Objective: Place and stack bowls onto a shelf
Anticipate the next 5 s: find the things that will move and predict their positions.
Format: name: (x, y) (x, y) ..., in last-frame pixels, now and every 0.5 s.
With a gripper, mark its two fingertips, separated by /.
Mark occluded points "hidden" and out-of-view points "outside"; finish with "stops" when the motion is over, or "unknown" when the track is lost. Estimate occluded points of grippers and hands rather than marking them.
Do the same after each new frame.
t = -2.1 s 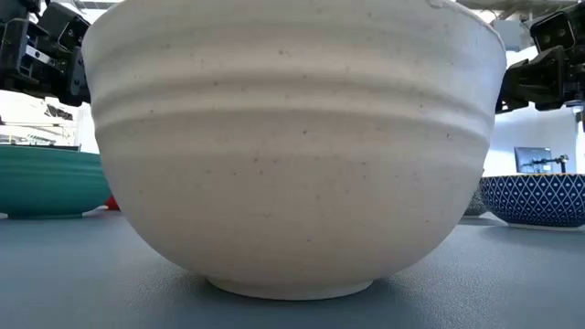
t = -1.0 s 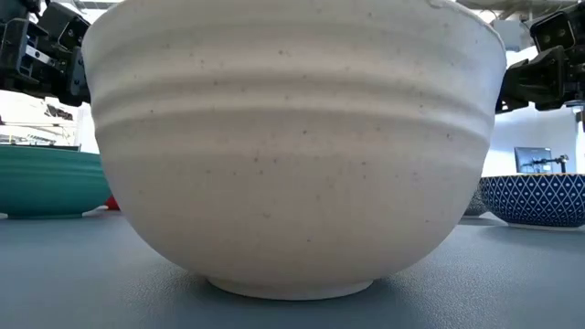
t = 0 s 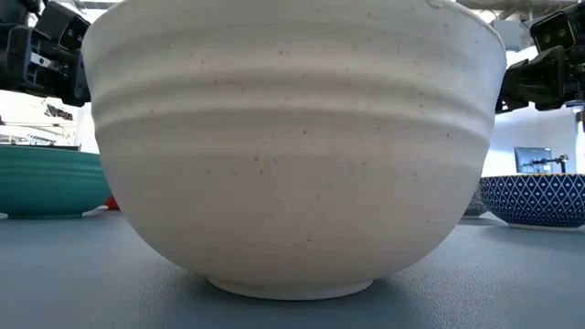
right gripper: (479, 104)/(488, 114) (478, 102)/(488, 111) (477, 99)/(487, 108) (463, 100)/(474, 108) (450, 103)/(464, 110) (460, 114)/(475, 121) (471, 126)/(486, 131) (484, 142)/(500, 145) (509, 173)/(525, 173) (492, 184)/(507, 187) (483, 184)/(495, 187)

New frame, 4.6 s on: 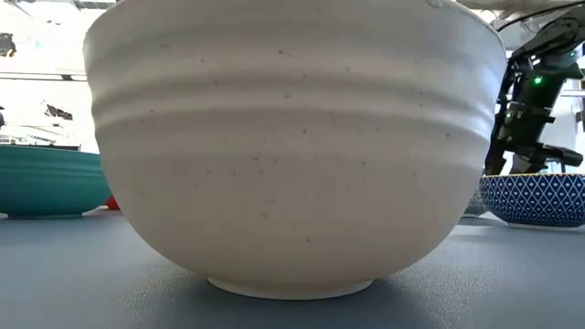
right gripper: (486, 186)/(501, 189) (482, 184)/(493, 186) (473, 139)/(482, 141) outside outside outside outside outside outside outside outside

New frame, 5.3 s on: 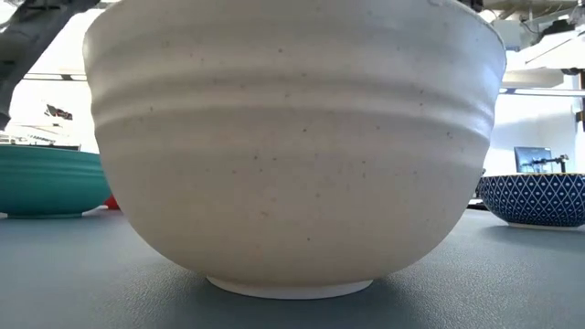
blue patterned bowl: (541, 201) (541, 201) (541, 201) (541, 201) (541, 201) (541, 201) (541, 201) (541, 201) (541, 201) (515, 186) (481, 165)
right gripper: outside outside outside outside outside outside (468, 124)/(486, 124) (501, 159)/(515, 157) (533, 193)/(544, 188) (520, 178)/(529, 173) (494, 151)/(500, 146)

